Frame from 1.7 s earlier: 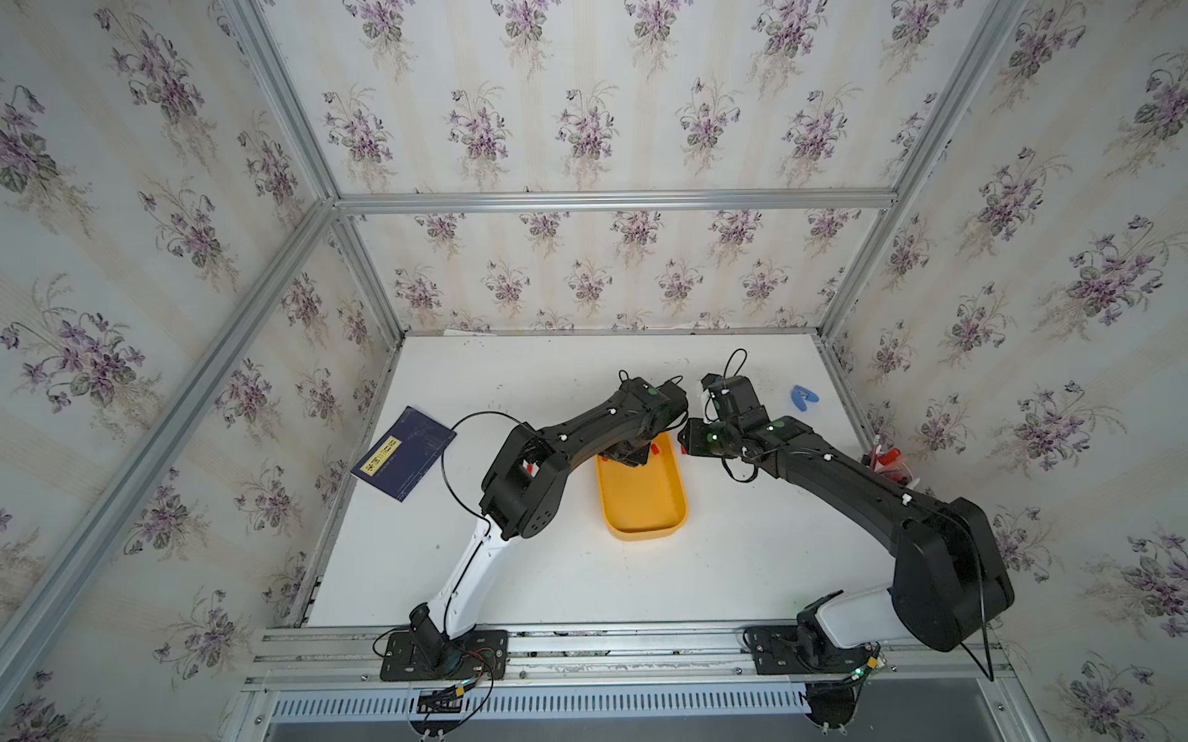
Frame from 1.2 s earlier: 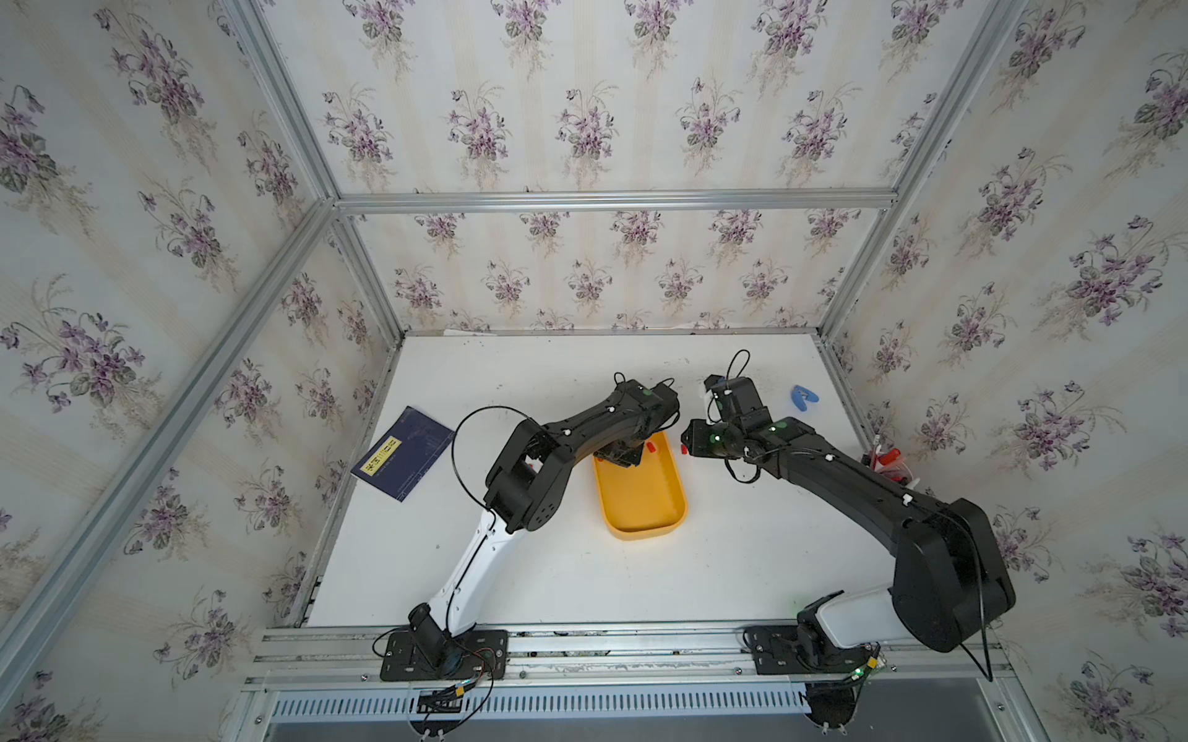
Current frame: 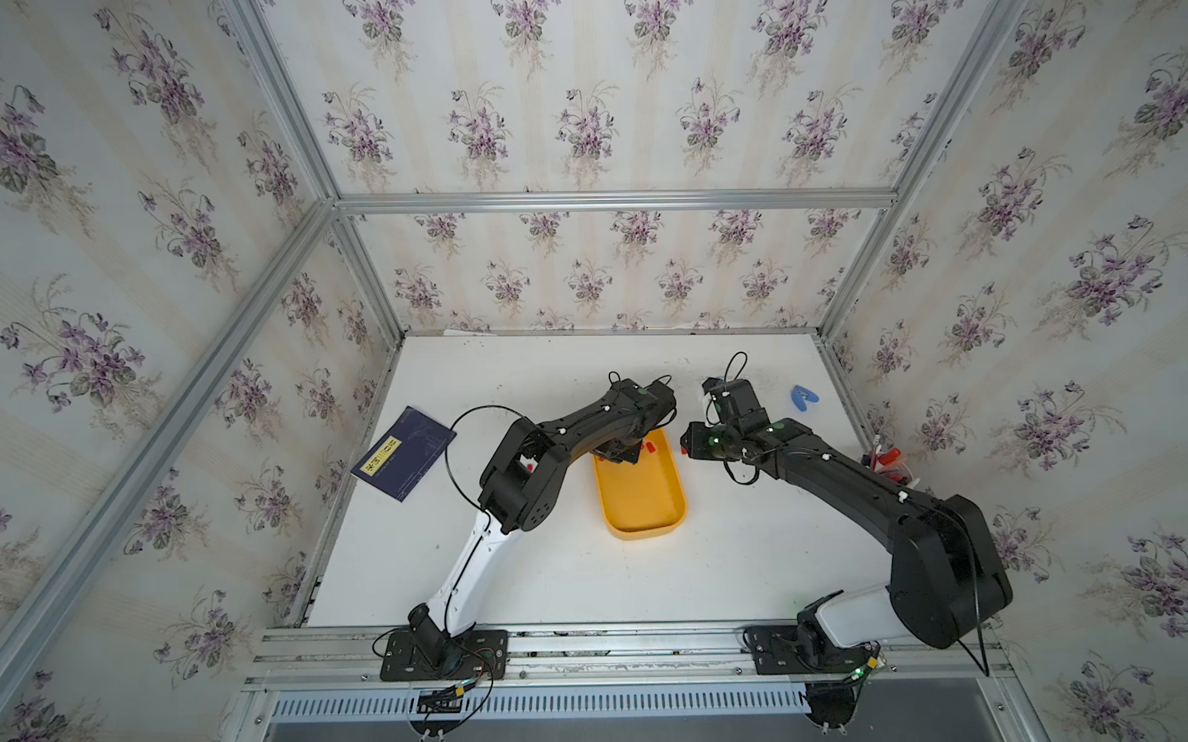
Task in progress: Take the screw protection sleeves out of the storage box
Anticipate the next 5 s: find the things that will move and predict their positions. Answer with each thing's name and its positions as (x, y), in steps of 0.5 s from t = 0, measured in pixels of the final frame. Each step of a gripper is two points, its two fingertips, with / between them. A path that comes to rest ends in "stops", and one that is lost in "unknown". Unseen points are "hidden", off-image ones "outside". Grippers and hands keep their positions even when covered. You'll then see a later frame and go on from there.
robot's left gripper: (602, 454)/(604, 455) (609, 439)/(612, 439) (573, 443)/(577, 444) (559, 468)/(563, 469) (556, 469)/(560, 470) (550, 467)/(560, 468) (552, 452)/(566, 453) (554, 442)/(579, 441) (552, 454)/(575, 454) stops
robot's right gripper: (682, 441)/(693, 442) (683, 440)/(694, 441) (683, 439)/(694, 440) (685, 440)/(696, 441) (685, 441)/(696, 442) (685, 444)/(696, 444) (683, 440)/(694, 441) (652, 443)/(663, 442) stops

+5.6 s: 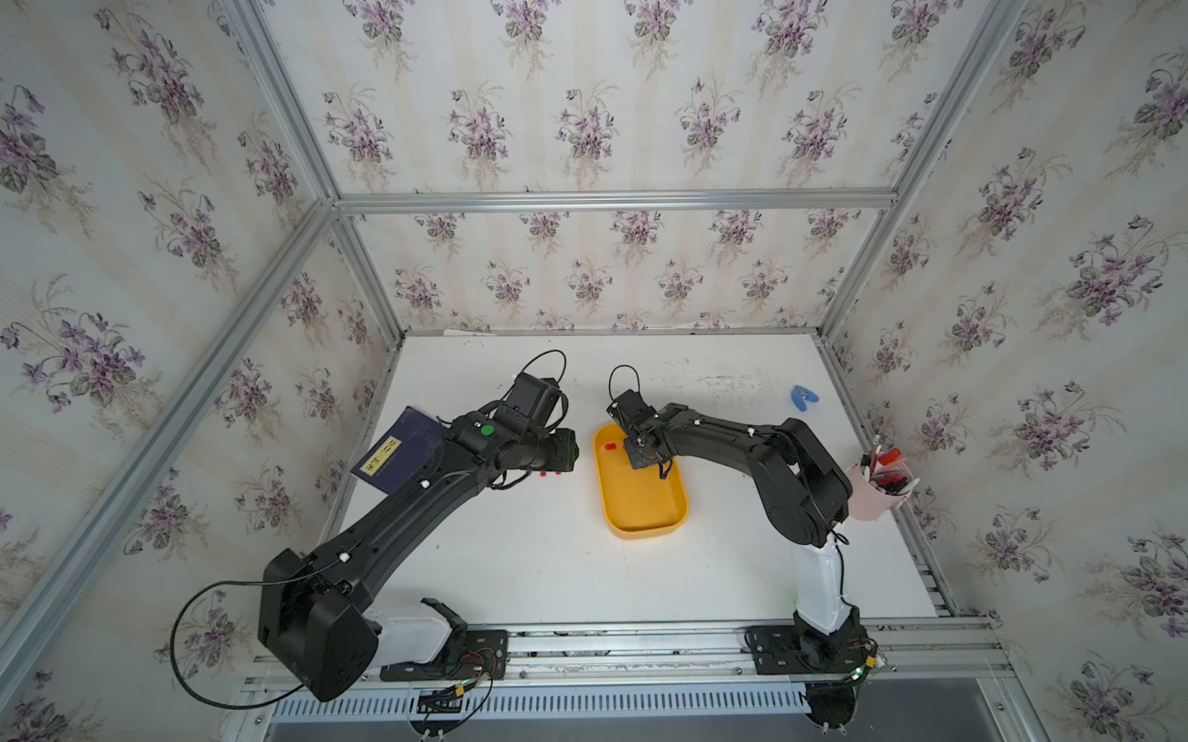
robot's right gripper: (647, 452)/(657, 449) (650, 449)/(657, 447) (651, 445)/(659, 442) (654, 441)/(657, 440) (655, 437)/(658, 436) (678, 424)/(682, 424) (713, 444)/(717, 444) (705, 451)/(710, 450) (709, 450)/(715, 449) (707, 446)/(716, 445) (709, 426)/(718, 426)

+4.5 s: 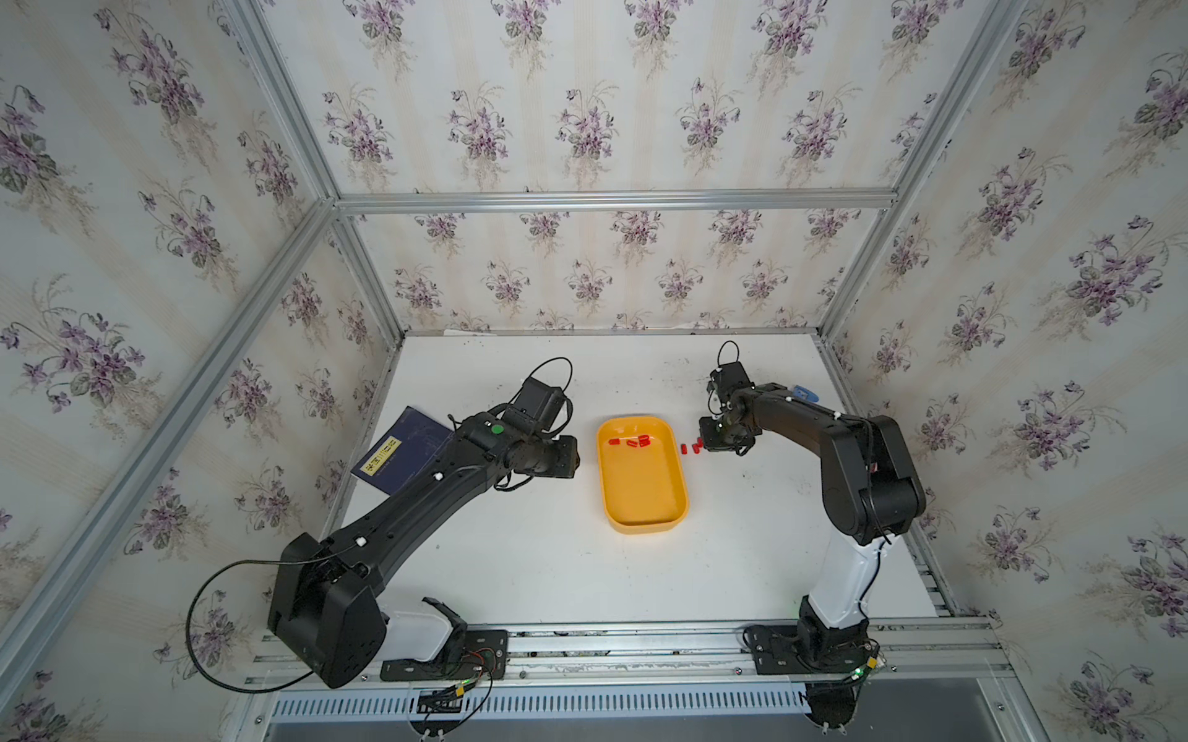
robot's right gripper: (707, 446)/(716, 445) (709, 426)/(718, 426) (685, 429)/(695, 429) (641, 454)/(652, 454) (633, 454)/(643, 452) (628, 444)/(637, 440) stops

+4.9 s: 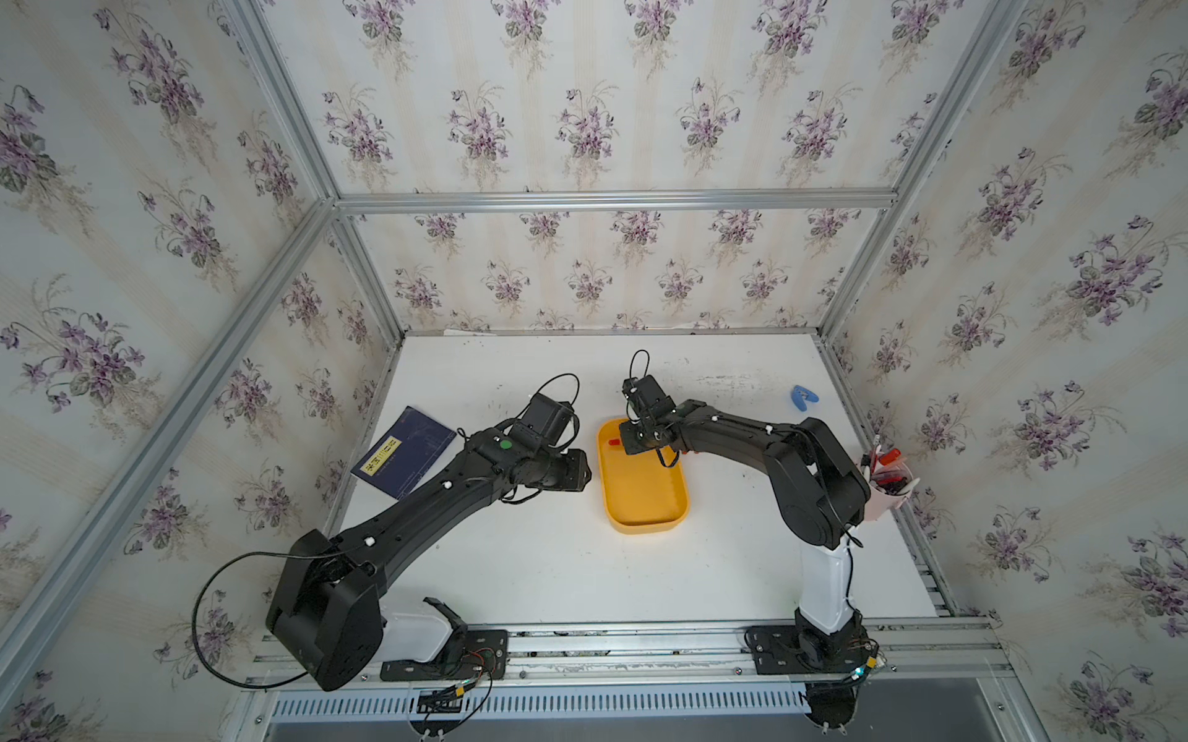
robot's right gripper: (629, 438)/(635, 436) (648, 419)/(656, 418) (704, 427)/(712, 428) (649, 421)/(659, 420) (637, 439)/(648, 436) (648, 440)/(660, 436) (652, 440)/(663, 435) (649, 441)/(659, 438) (642, 447)/(652, 444) stops

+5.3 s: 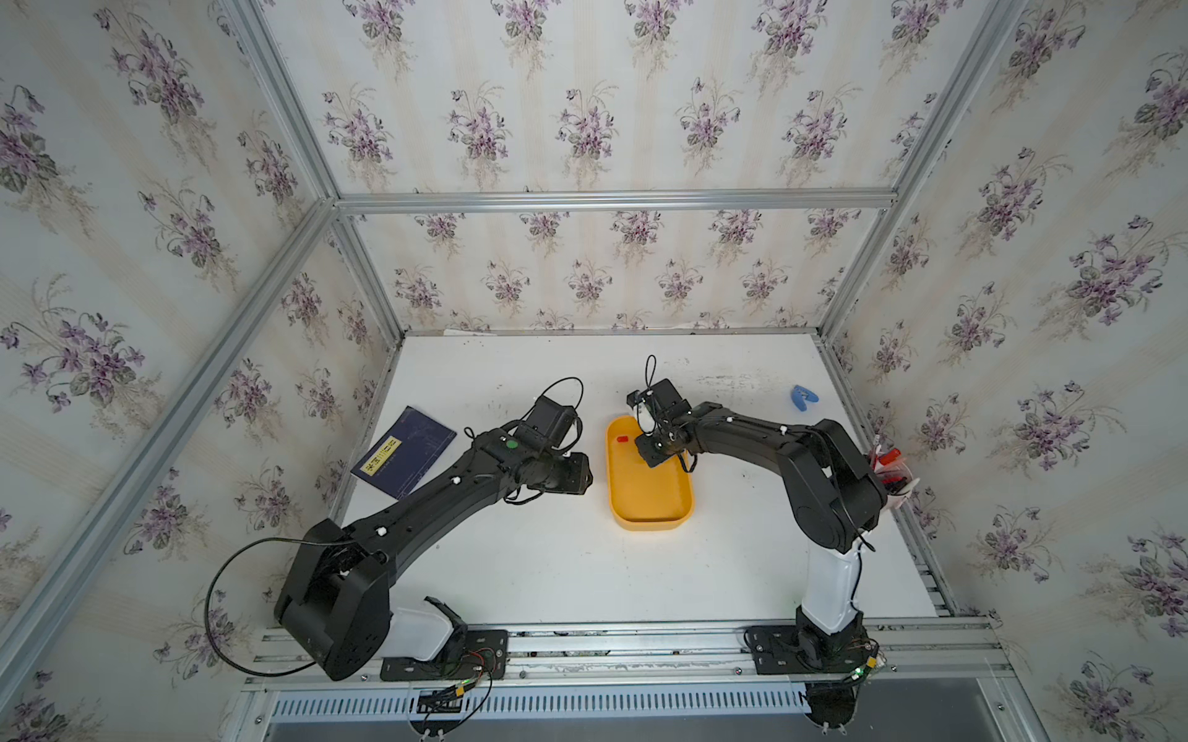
robot's right gripper: (641, 453)/(655, 444) (642, 450)/(656, 442) (645, 447)/(656, 442) (646, 440)/(657, 437) (647, 449)/(662, 436) (645, 455)/(657, 439) (649, 461)/(660, 446) (656, 453)/(660, 449) (658, 438)/(662, 435) (703, 418)/(709, 416) (710, 441)/(716, 440)

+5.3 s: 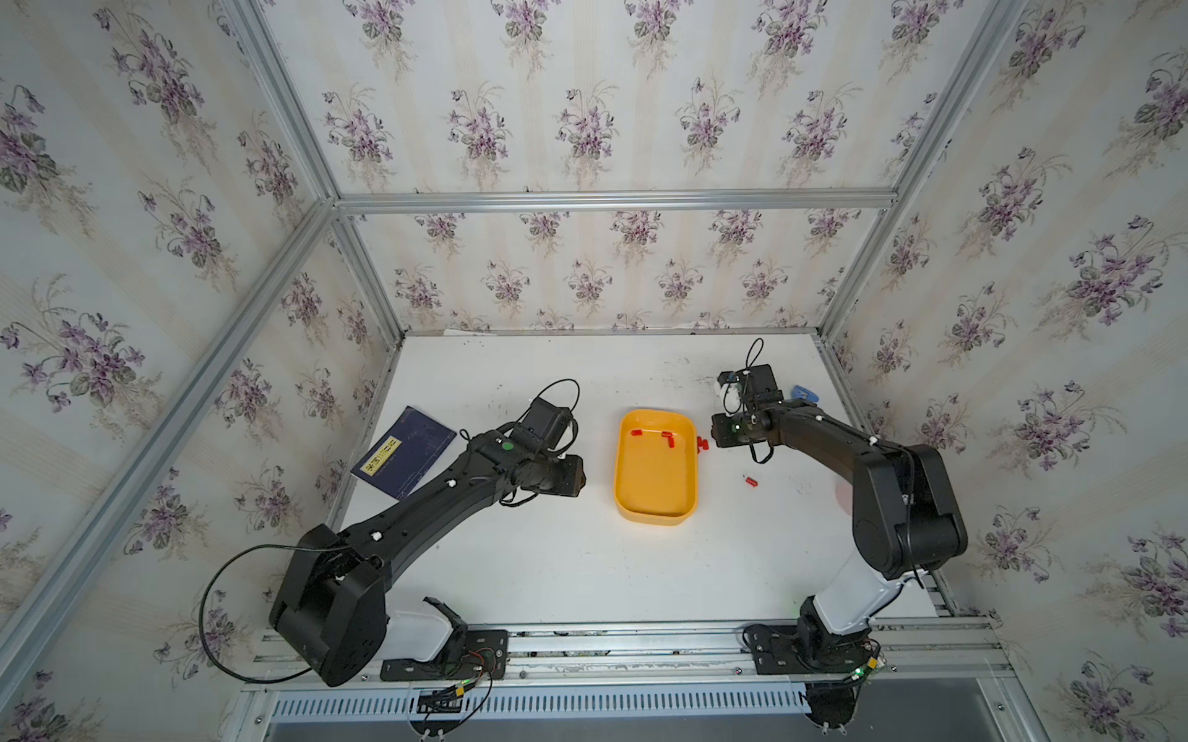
robot's left gripper: (565, 481)/(585, 482) (566, 485)/(585, 487) (564, 487)/(583, 489) (564, 487)/(583, 488) (566, 481)/(586, 483) (575, 475)/(595, 477) (651, 448)/(671, 452) (676, 451)/(694, 454) (653, 453)/(672, 456) (641, 447)/(659, 450) (641, 444)/(660, 445)
robot's right gripper: (713, 434)/(722, 433) (735, 455)/(752, 459) (746, 468)/(764, 475) (676, 422)/(693, 424) (661, 442)/(677, 442) (663, 434)/(679, 434) (740, 398)/(758, 404) (725, 420)/(740, 425) (697, 447)/(709, 451) (681, 450)/(693, 453) (678, 448)/(690, 451)

